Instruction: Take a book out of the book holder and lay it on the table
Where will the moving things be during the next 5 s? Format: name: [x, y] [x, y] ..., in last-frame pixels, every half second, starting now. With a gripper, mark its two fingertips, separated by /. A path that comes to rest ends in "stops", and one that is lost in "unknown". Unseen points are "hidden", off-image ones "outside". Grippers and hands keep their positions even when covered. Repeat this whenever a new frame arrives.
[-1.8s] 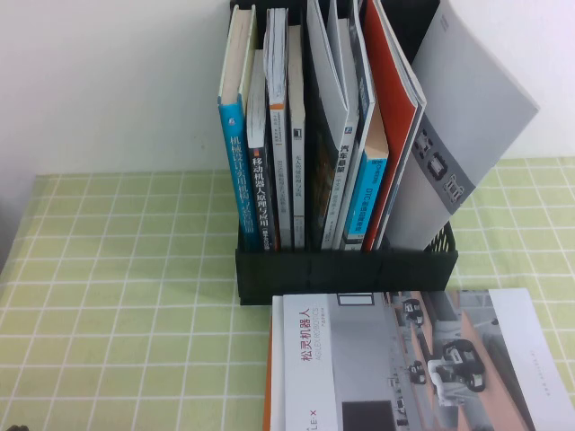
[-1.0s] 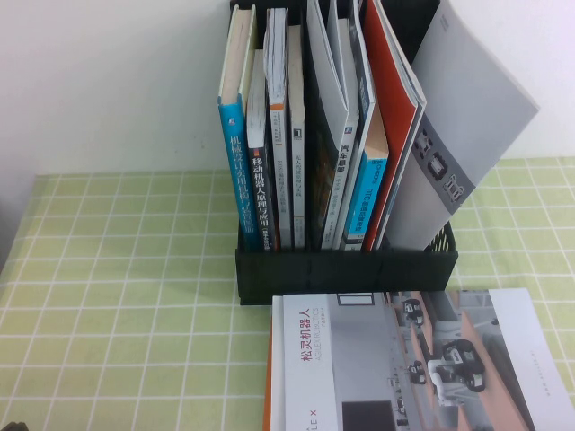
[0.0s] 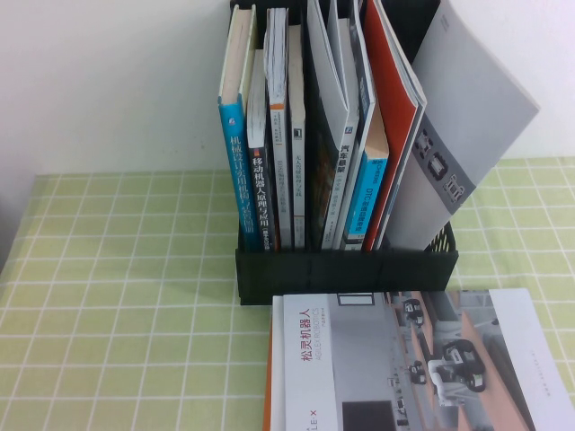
white brochure with desert car cover: [454, 126] [454, 126] [454, 126] [454, 126] [454, 126] [454, 126] [454, 126] [454, 126] [454, 126] [454, 125] [459, 110]
robot's left gripper: outside outside [50, 201]/[50, 201] [201, 165]/[201, 165] [272, 124]/[272, 124] [282, 148]/[282, 148] [289, 155]/[289, 155] [323, 84]/[323, 84] [370, 94]/[370, 94] [390, 119]/[390, 119] [409, 144]/[409, 144]
robot's right gripper: outside outside outside outside outside outside outside outside outside [503, 144]/[530, 135] [470, 120]/[472, 119]

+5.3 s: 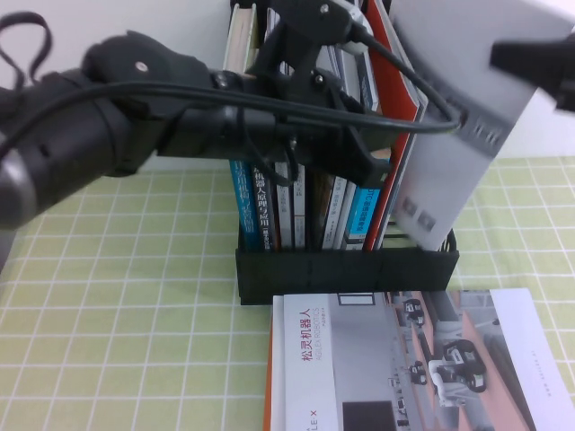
white brochure with desert car cover: [465, 90] [512, 100] [495, 157] [499, 301] hidden hidden [425, 376] [429, 372] stops
robot's left gripper: [401, 131]/[401, 131] [321, 98]/[321, 98] [179, 214]/[179, 214] [141, 295]/[141, 295] [140, 295]/[140, 295] [145, 331]/[145, 331] [145, 333]/[145, 333] [147, 394]/[147, 394] outside outside outside
robot's right gripper: [497, 48]/[498, 47] outside outside [538, 238]/[538, 236] [410, 241]/[410, 239] [366, 408]/[365, 406] [350, 428]/[354, 399] outside outside outside outside

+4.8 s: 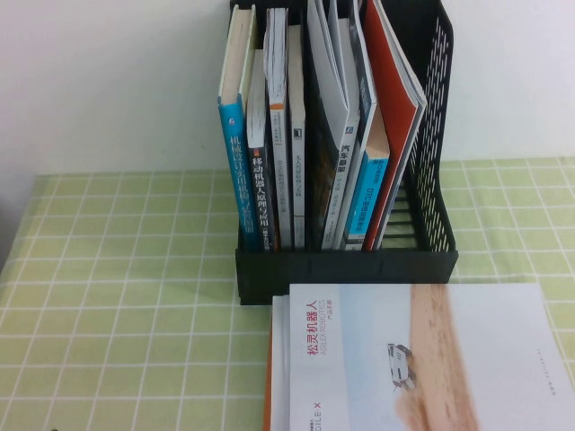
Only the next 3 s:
robot's left gripper: outside outside [11, 421]/[11, 421] outside stops

